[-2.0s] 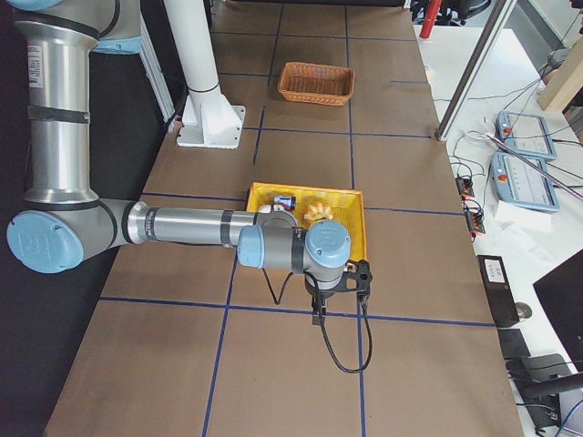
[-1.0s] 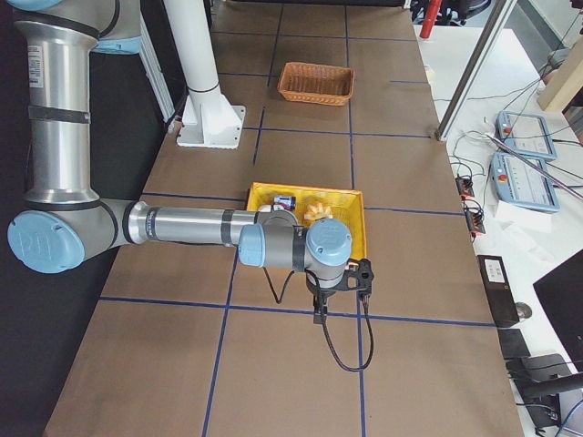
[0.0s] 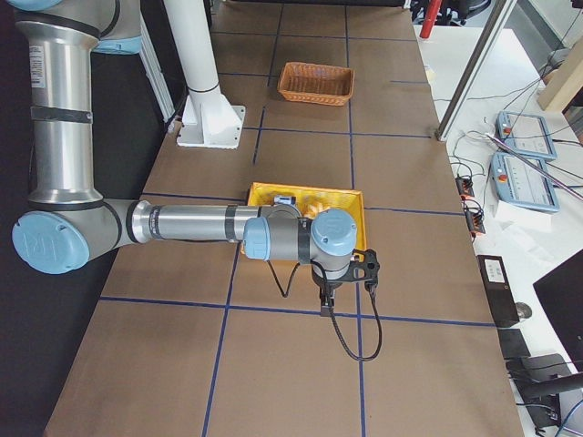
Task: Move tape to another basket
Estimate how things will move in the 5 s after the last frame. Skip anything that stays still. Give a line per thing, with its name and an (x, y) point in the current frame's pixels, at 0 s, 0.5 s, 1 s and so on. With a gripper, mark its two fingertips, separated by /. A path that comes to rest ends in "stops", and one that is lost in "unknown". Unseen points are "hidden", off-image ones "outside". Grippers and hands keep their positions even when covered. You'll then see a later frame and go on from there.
yellow tape roll: hidden (322, 238) (322, 238) (322, 238) (322, 238) (322, 238) (322, 238) (323, 237) (323, 237) (332, 229) (346, 207)
robot's right gripper: (327, 275)/(326, 308) (342, 261)/(344, 294) (346, 233)/(347, 262) (339, 219)/(339, 244) (331, 224)/(332, 247) (327, 228)/(329, 250) (325, 230)/(326, 252) (323, 234)/(324, 255) (324, 239)/(324, 251) (331, 238)/(332, 243) (343, 218)/(344, 223)

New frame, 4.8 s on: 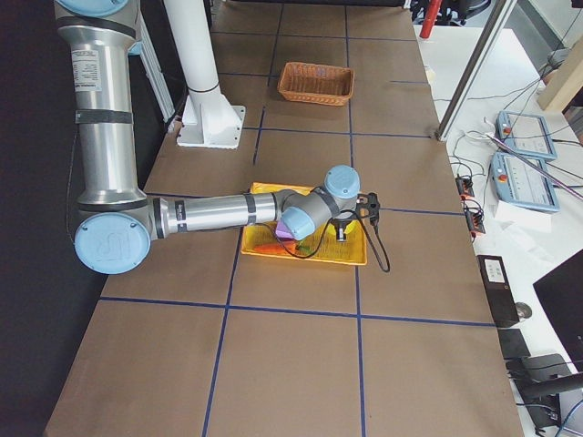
yellow tape roll: (339, 224) (356, 182) (355, 147) (348, 115) (326, 92) (304, 71) (286, 54) (279, 49) (278, 46) (279, 43) (280, 40)
robot's left gripper: outside outside outside/(340, 6) (346, 7)/(344, 12) (342, 21)/(344, 19) (332, 32)/(338, 23) (315, 31)/(323, 17) (297, 38)/(303, 22) (291, 38)/(297, 19) (295, 32)/(305, 10) (288, 35)/(300, 14)
robot's right gripper: (339, 229)/(339, 234) (353, 189)/(353, 194) (353, 144)/(352, 149) (346, 128)/(345, 133) (326, 105)/(325, 110) (302, 80)/(301, 85) (284, 64)/(284, 68) (278, 61)/(278, 66) (280, 57)/(280, 62) (282, 51)/(282, 56) (281, 49)/(282, 54)

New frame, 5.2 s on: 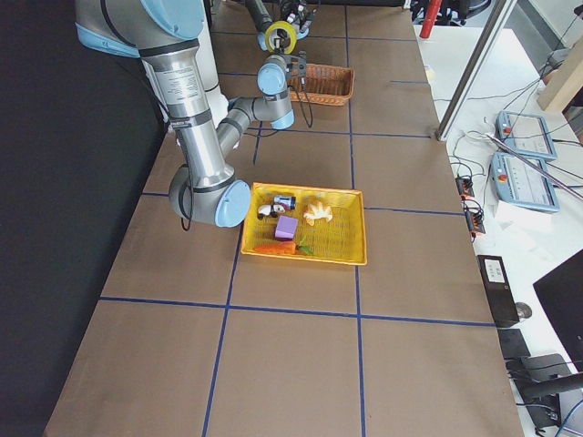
yellow tape roll: (281, 38) (281, 39) (281, 40) (280, 40) (280, 40) (280, 40) (284, 40) (290, 40) (296, 40) (302, 44) (308, 48)
robot's left gripper: (286, 35)/(300, 15) (285, 36)/(299, 16) (283, 38)/(298, 17) (281, 39)/(296, 18) (282, 38)/(295, 20) (287, 34)/(290, 30) (287, 33)/(290, 29) (286, 28)/(289, 23) (301, 33)/(304, 28) (307, 50)/(309, 47) (313, 54)/(314, 53)
robot's right gripper: (281, 50)/(282, 55) (281, 52)/(282, 57) (281, 52)/(281, 57) (281, 53)/(281, 58) (281, 53)/(281, 58) (281, 45)/(280, 66) (281, 43)/(280, 68) (284, 44)/(283, 69) (302, 57)/(301, 83) (330, 80)/(330, 107) (357, 112)/(359, 136)

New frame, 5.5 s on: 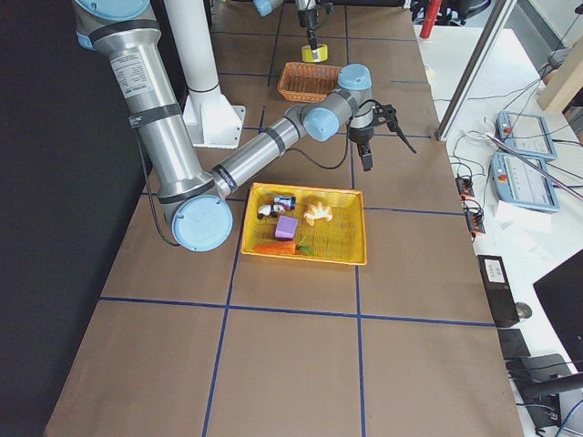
yellow tape roll: (314, 53) (314, 65) (314, 76) (313, 83) stops
robot's left gripper: (316, 59)/(317, 60) (313, 71)/(313, 73) (314, 87)/(314, 89) (314, 90)/(314, 92) (314, 84)/(315, 92) (317, 62)/(318, 73) (334, 29)/(332, 39) (339, 11)/(336, 21) (338, 2)/(335, 11) (333, 3)/(331, 10) outside/(330, 1)
robot's right gripper: (361, 150)/(367, 170) (364, 179)/(373, 202) (363, 197)/(371, 222) (363, 198)/(372, 224) (363, 197)/(372, 223) (363, 198)/(372, 224) (355, 223)/(364, 252) (330, 264)/(336, 297) (320, 280)/(325, 313) stops

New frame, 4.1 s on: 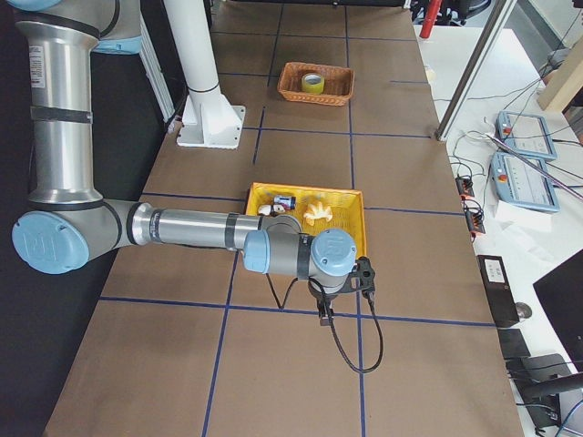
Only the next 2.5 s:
robot's left gripper: (338, 2)/(335, 10) (333, 2)/(331, 10) outside/(328, 1) outside/(324, 0) stops

